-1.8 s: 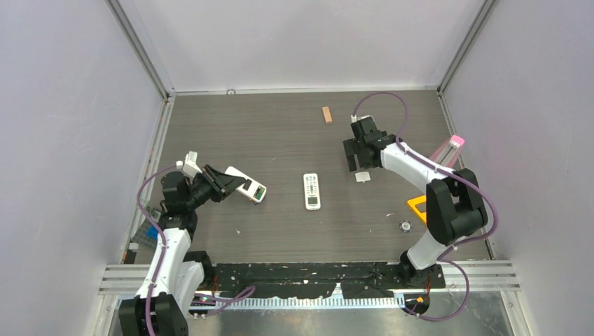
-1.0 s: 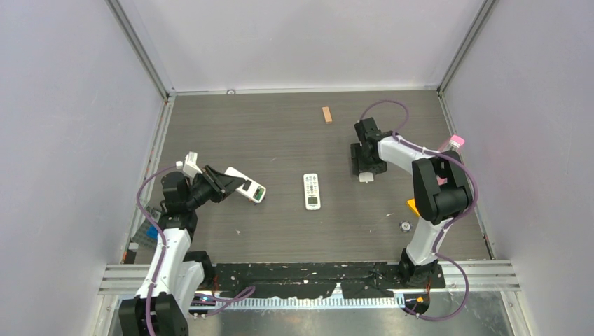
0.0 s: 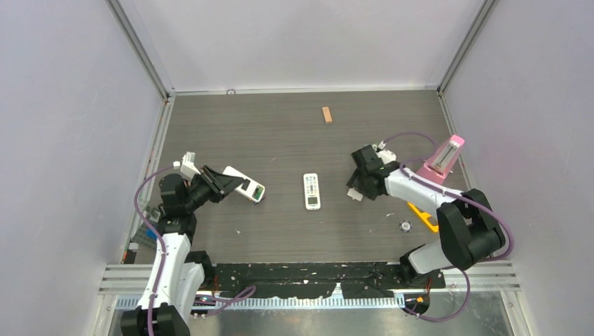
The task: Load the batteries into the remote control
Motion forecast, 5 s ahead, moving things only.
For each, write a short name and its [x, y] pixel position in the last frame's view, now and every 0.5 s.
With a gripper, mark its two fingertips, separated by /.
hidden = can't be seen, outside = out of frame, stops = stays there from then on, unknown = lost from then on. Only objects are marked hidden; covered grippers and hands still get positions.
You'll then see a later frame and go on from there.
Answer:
small white battery cover: [355, 194] [335, 205] [334, 211] [335, 211] [334, 212] [332, 213] [330, 214] [328, 215] [324, 216] [318, 215] [302, 207]
robot's left gripper: [240, 180]/[242, 178] [239, 183]/[241, 181] [239, 185]/[241, 183] [239, 187]/[241, 185] [238, 188]/[240, 186] [238, 188]/[240, 186] [237, 187]/[239, 185] [236, 185]/[238, 183] [236, 186]/[238, 184] [236, 186]/[239, 183] [248, 188]/[250, 186]
robot's right gripper: [352, 187]/[364, 194] [338, 197]/[345, 209] [335, 187]/[350, 209] [356, 200]/[366, 203] [344, 207]/[349, 207] [332, 221]/[336, 220] [323, 220]/[342, 204] [329, 226]/[338, 206] [325, 222]/[331, 206] [324, 221]/[329, 209] [308, 212]/[315, 199]

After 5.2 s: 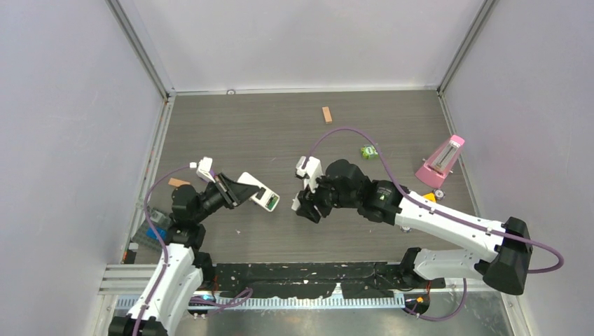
robot's right gripper: [298, 212]/[305, 198] [281, 212]/[291, 200] [276, 208]/[286, 196] stops

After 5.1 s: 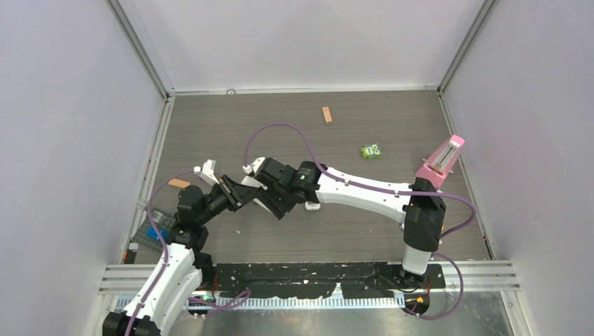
white remote control with battery compartment: [260, 196] [261, 194] [262, 194] [262, 194] [262, 195] [262, 196] [260, 197] [253, 198] [245, 200] stops
robot's left gripper: [260, 190]/[262, 189] [261, 188]/[263, 187] [262, 190]/[264, 189] [262, 189]/[264, 189] [263, 191]/[264, 190] [263, 190]/[264, 189] [261, 192]/[262, 190] [252, 194]/[254, 192] [240, 197]/[243, 194] stops
robot's right gripper: [277, 211]/[287, 199] [276, 210]/[287, 199] [278, 210]/[287, 198] [277, 211]/[287, 199] [276, 213]/[286, 202] [275, 214]/[285, 202] [275, 214]/[287, 200] [282, 211]/[300, 199] [292, 211]/[299, 210] [296, 215]/[297, 215] [298, 227]/[298, 227]

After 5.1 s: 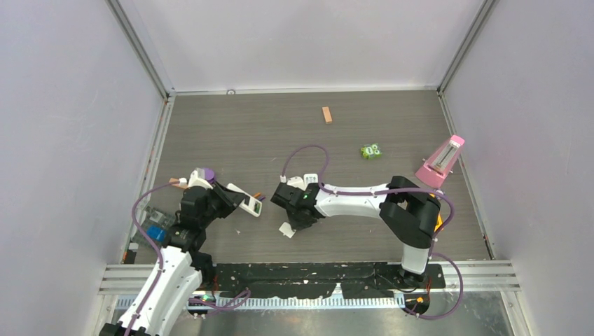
white remote control with battery compartment: [243, 200] [243, 200] [242, 200] [242, 200] [246, 195] [250, 193] [250, 188] [251, 192] stops
small white battery cover: [288, 229] [284, 230] [284, 229] hidden hidden [281, 199] [276, 201] [271, 200] [267, 200] stops
robot's left gripper: [241, 197]/[243, 194] [241, 196]/[243, 194] [239, 196]/[242, 194] [239, 196]/[242, 194] [242, 192]/[245, 190] [247, 190]/[249, 188] [246, 185]/[248, 184] [248, 190]/[249, 188] stops
robot's right gripper: [298, 229]/[299, 228] [290, 240]/[295, 238] [283, 236]/[299, 225] [283, 237]/[293, 228] [286, 235]/[295, 230] [279, 201]/[288, 203] [272, 201]/[281, 205] [266, 196]/[275, 200] stops

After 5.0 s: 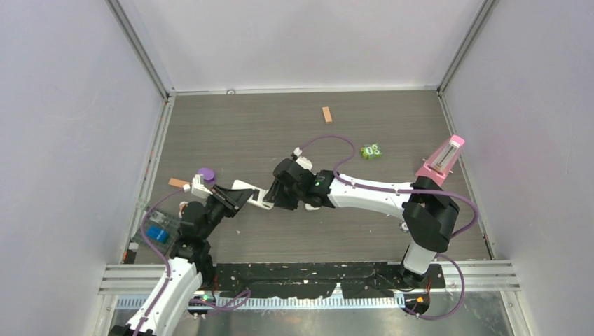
robot's right gripper: [266, 200]/[275, 204] [265, 202]/[274, 205] [264, 204]/[274, 208] [260, 204]/[273, 210] [259, 202]/[274, 209] [260, 199]/[280, 208] [266, 195]/[285, 203] [271, 194]/[283, 201] [272, 194]/[278, 198] [266, 193]/[270, 196] [257, 190]/[259, 192]

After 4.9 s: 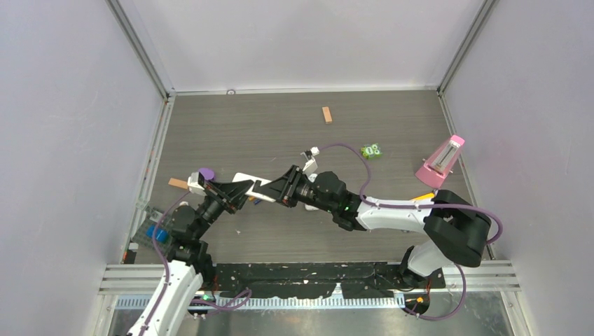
white remote control with battery compartment: [255, 187] [255, 187] [255, 187] [253, 184] [250, 180] [247, 176] [245, 175] [252, 185] [258, 194] [257, 202] [257, 208]
small white battery cover: [270, 194] [270, 194] [271, 194] [268, 189] [266, 185] [263, 181] [261, 181] [266, 195] [271, 208] [268, 218] [266, 224]
robot's left gripper: [254, 183]/[252, 181] [253, 182]/[252, 179] [253, 182]/[252, 180] [254, 183]/[252, 180] [251, 179]/[250, 177] [248, 172]/[246, 169] [246, 169]/[245, 166] [256, 181]/[256, 180] [261, 186]/[261, 186] [263, 199]/[263, 202] [264, 201]/[264, 204]
robot's right gripper: [258, 191]/[260, 193] [256, 190]/[263, 195] [265, 185]/[273, 191] [271, 190]/[272, 191] [267, 185]/[269, 187] [262, 179]/[263, 181] [259, 178]/[261, 180] [261, 193]/[271, 197] [281, 205]/[292, 196] [274, 227]/[280, 211] [268, 225]/[273, 213]

